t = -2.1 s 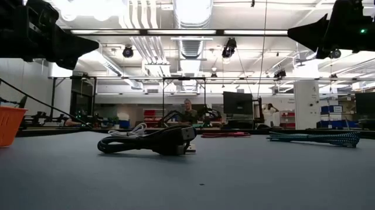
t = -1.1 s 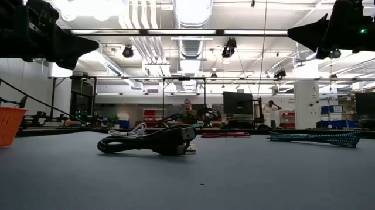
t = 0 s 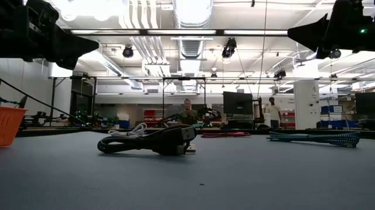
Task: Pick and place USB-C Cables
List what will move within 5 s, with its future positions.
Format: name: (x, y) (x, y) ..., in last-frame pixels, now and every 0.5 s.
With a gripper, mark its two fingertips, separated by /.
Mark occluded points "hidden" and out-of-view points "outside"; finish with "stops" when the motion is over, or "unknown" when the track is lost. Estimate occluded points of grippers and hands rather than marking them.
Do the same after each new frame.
robot's left gripper: (96, 49)/(96, 49) (96, 49)/(96, 49) (96, 49)/(96, 49) (96, 49)/(96, 49) (96, 48)/(96, 48) (93, 14)/(93, 13) (95, 16)/(95, 16) (100, 13)/(100, 12) (103, 10)/(103, 10) stops
robot's right gripper: (283, 42)/(283, 44) (283, 42)/(283, 44) (283, 42)/(283, 44) (283, 42)/(283, 44) (283, 42)/(283, 44) (284, 35)/(284, 38) (286, 29)/(286, 32) (281, 12)/(281, 15) (273, 15)/(273, 17) (263, 23)/(263, 25) (244, 22)/(244, 25)

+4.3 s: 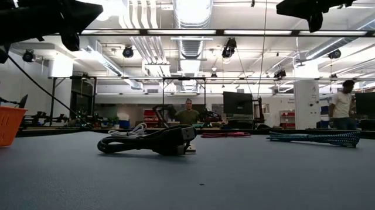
robot's left gripper: (103, 9)/(103, 9) (103, 9)/(103, 9) outside outside outside stops
robot's right gripper: (267, 20)/(268, 23) (254, 24)/(254, 26) (231, 23)/(232, 25) (218, 33)/(220, 35) (208, 46)/(210, 49) (204, 54)/(206, 56) (228, 73)/(226, 74) (216, 106)/(216, 105) (218, 124)/(218, 124) (216, 132)/(217, 131) (216, 138)/(217, 136)

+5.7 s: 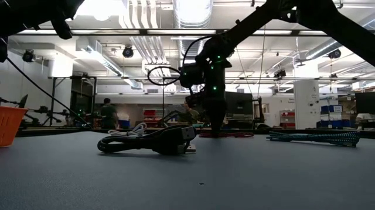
red coiled USB cable: (226, 135) (215, 125) (187, 91) (152, 42) (160, 40) (179, 45) (189, 40) stops
robot's left gripper: outside outside outside outside outside (110, 8)/(110, 8) (137, 14)/(137, 14) (155, 21)/(155, 21) (174, 31)/(176, 22) (190, 44)/(195, 35) (192, 41)/(193, 40)
robot's right gripper: (215, 138)/(216, 138) (207, 124)/(207, 124) (173, 81)/(173, 82) (143, 28)/(143, 28) (161, 25)/(161, 26) (183, 29)/(183, 30) (186, 28)/(186, 28) (192, 24)/(192, 24) (191, 24)/(191, 24) (191, 23)/(191, 23) (191, 24)/(191, 27)

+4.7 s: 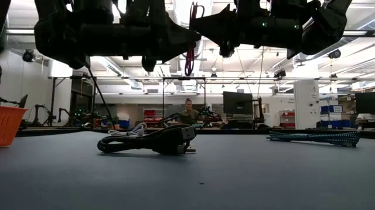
red coiled USB cable: (192, 38) (192, 41) (179, 57) (91, 40) (29, 56) (14, 77) (12, 83) (11, 91) (10, 99) (9, 103) (9, 103)
robot's left gripper: (191, 43)/(194, 37) (192, 41)/(192, 41) (181, 59)/(181, 58) (84, 50)/(85, 49) outside outside outside outside outside outside outside
robot's right gripper: (191, 24)/(191, 24) (192, 23)/(192, 29) (215, 13)/(216, 22) (225, 13)/(226, 18) (228, 23)/(228, 25) (228, 24)/(228, 26) (229, 27)/(229, 28) (230, 31)/(230, 32) (230, 33)/(230, 34) (230, 31)/(230, 32) (229, 30)/(229, 31)

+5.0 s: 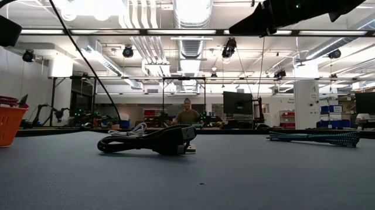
robot's left gripper: outside outside outside (64, 32)/(70, 22) (123, 26)/(124, 17) (138, 37)/(137, 34) (134, 55)/(134, 54) (130, 61)/(129, 60) (128, 72)/(126, 72) (126, 76)/(123, 76) (123, 83)/(122, 84)
robot's right gripper: (229, 30)/(229, 31) (230, 31)/(230, 32) (230, 31)/(230, 32) (230, 32)/(230, 32) (231, 25)/(230, 26) (233, 31)/(232, 33) (235, 28)/(234, 31) (240, 33)/(239, 36) (248, 49)/(248, 51) (246, 47)/(245, 48) (267, 51)/(266, 53)

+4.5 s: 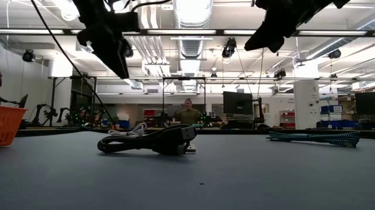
white coiled USB cable: (128, 132) (128, 132) (128, 132) (128, 132) (128, 132) (128, 132) (128, 132) (128, 132) (128, 132) (131, 125) (138, 108)
robot's left gripper: (126, 76)/(123, 76) (123, 83)/(122, 84) (124, 89)/(123, 90) (131, 86)/(129, 87) (135, 83)/(135, 84) (136, 82)/(136, 82) (133, 90)/(132, 91) (130, 115)/(128, 119) (127, 123)/(126, 127) (126, 132)/(125, 135) (134, 114)/(134, 115)
robot's right gripper: (246, 47)/(245, 48) (267, 51)/(266, 53) (258, 57)/(258, 59) (279, 62)/(279, 65) (287, 77)/(288, 78) (297, 86)/(298, 87) (282, 67)/(283, 69) (264, 62)/(264, 64) (264, 60)/(264, 61) (264, 60)/(264, 61) (249, 52)/(249, 54)

